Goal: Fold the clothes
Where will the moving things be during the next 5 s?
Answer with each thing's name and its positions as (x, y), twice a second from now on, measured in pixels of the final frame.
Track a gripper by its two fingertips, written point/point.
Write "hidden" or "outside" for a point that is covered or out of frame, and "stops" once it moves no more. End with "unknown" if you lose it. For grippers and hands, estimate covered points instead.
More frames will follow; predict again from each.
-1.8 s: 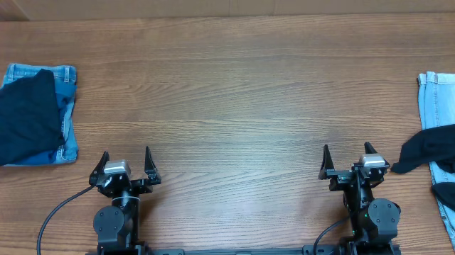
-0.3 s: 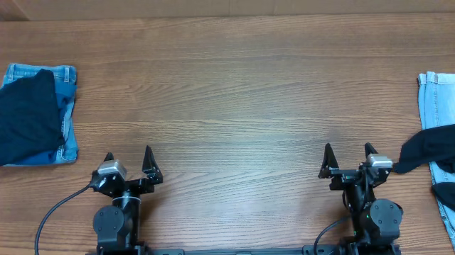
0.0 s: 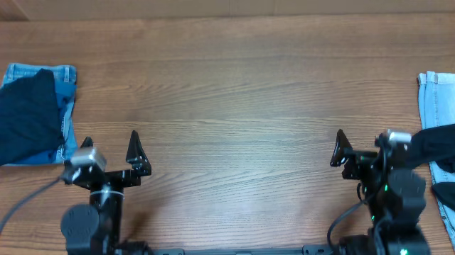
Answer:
black T-shirt: (448, 157) (448, 157) (448, 157) (446, 156) (411, 140) (338, 123) (302, 134) (293, 135) (286, 136) (231, 99) (231, 99)
robot's left gripper: (91, 140)/(135, 132) (104, 104)/(147, 100) (109, 109)/(150, 105) (109, 110)/(150, 105) (109, 108)/(150, 104) (109, 107)/(150, 103) (109, 107)/(150, 102) (109, 107)/(150, 102) (109, 107)/(150, 102) (109, 108)/(150, 103) (136, 97)/(169, 93)
robot's right gripper: (339, 130)/(380, 135) (391, 98)/(430, 120) (425, 113)/(447, 140) (428, 129)/(445, 151) (440, 63)/(441, 63) (251, 81)/(251, 81) (238, 79)/(267, 54) (267, 79)/(296, 73) (278, 88)/(278, 88) (185, 70)/(197, 58) (322, 41)/(362, 45)

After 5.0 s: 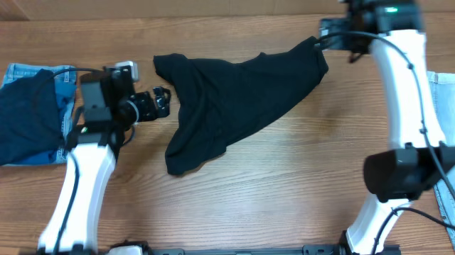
black T-shirt: (231, 99) (231, 99) (226, 95) (224, 94) (226, 92) (225, 79) (203, 64) (186, 60) (187, 68) (191, 81) (196, 87)
robot's left gripper: (136, 97)/(169, 93) (187, 95)/(200, 89) (168, 65)/(168, 65) (144, 125)/(174, 111) (165, 150)/(187, 139) (179, 65)/(179, 65) (171, 27)/(171, 27) outside (172, 9)/(173, 9) (159, 30)/(160, 30) (147, 30)/(149, 29)
robot's right gripper: (322, 41)/(362, 45) (342, 47)/(380, 57) (342, 48)/(379, 58) (341, 51)/(379, 60) (341, 52)/(379, 61) (323, 64)/(354, 74) (252, 105)/(277, 94) (225, 94)/(253, 78) (265, 77)/(265, 77) (276, 93)/(307, 81) (211, 145)/(229, 123)

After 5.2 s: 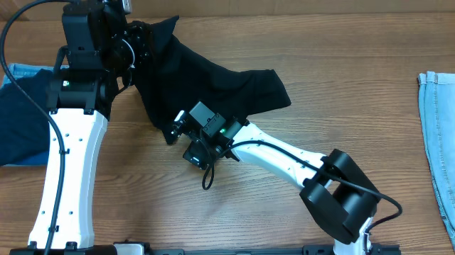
black T-shirt: (198, 85) (198, 85) (199, 88) (260, 97) (297, 103) stops
robot's left gripper: (147, 31)/(149, 31) (147, 32)/(149, 32) (147, 35)/(151, 34) (141, 36)/(156, 33) (145, 32)/(161, 32) (263, 50)/(282, 67) (253, 66)/(266, 84) (251, 69)/(256, 77) (254, 73)/(262, 84) (259, 75)/(266, 85) (254, 76)/(259, 84)
robot's right gripper: (194, 155)/(211, 131) (204, 147)/(216, 131) (252, 90)/(252, 90) (355, 28)/(355, 28) (362, 38)/(362, 38) (358, 51)/(358, 51) stops

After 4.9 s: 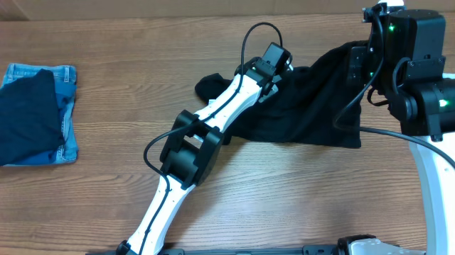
black T-shirt: (297, 104) (297, 104) (252, 67) (249, 67) (229, 90) (233, 53) (244, 64) (243, 98) (242, 101) stops
robot's left gripper: (253, 75)/(260, 85) (251, 78)/(251, 78) (114, 1)/(114, 1) (94, 3)/(94, 3) (56, 8)/(56, 8) outside (168, 88)/(168, 88) (156, 134)/(167, 134) (162, 124)/(181, 125) (171, 160)/(192, 162) (168, 159)/(191, 161)
robot's right gripper: (356, 50)/(356, 50) (354, 50)/(354, 50) (395, 27)/(395, 27) (406, 26)/(407, 26) (428, 33)/(428, 33) outside (343, 99)/(343, 99) (345, 129)/(365, 130) (344, 121)/(369, 125) stops

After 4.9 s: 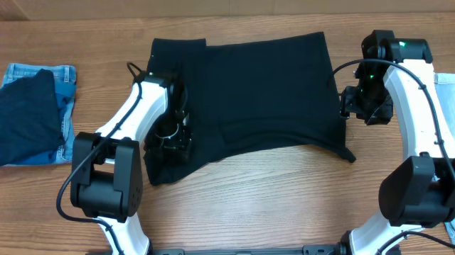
black T-shirt: (242, 101) (242, 101) (242, 100) (242, 99) (242, 99) (242, 99) (242, 99) (249, 94) (246, 94) (244, 94) (242, 93)
robot's left gripper: (162, 155)/(187, 157) (168, 163)/(188, 165) (176, 158)/(177, 158) (177, 141)/(177, 141) (177, 140)/(177, 140) (178, 137)/(178, 137) (178, 137)/(178, 137) (155, 124)/(155, 124) (142, 110)/(143, 110) (143, 107)/(143, 107) (150, 103)/(150, 103)
robot's right gripper: (344, 120)/(368, 124) (345, 120)/(368, 124) (343, 122)/(363, 126) (336, 150)/(360, 154) (320, 141)/(334, 152) (338, 165)/(348, 179) (344, 165)/(344, 166) (367, 141)/(367, 141) (365, 133)/(365, 133) (355, 113)/(356, 114) (337, 110)/(338, 111)

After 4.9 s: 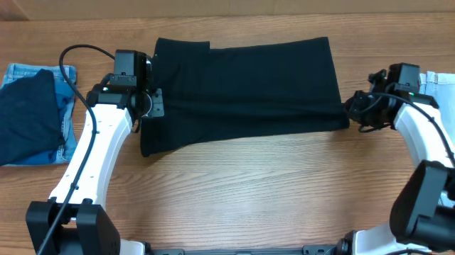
robot's left gripper: (150, 106)/(150, 106) (156, 107)/(156, 107) (155, 101)/(156, 101) (155, 99)/(156, 99) (155, 99)/(156, 99) (155, 100)/(156, 100) (155, 101)/(156, 101) (155, 103)/(156, 103) (146, 86)/(164, 84) (185, 112)/(185, 112) (168, 130)/(173, 130)
robot's right gripper: (345, 111)/(346, 112) (340, 106)/(342, 107) (334, 95)/(354, 104) (336, 110)/(352, 115) (332, 111)/(343, 114) (334, 110)/(348, 115) (342, 118)/(342, 118) (353, 135)/(354, 135) (354, 141)/(358, 142) (327, 112)/(328, 113) (323, 128)/(327, 128)

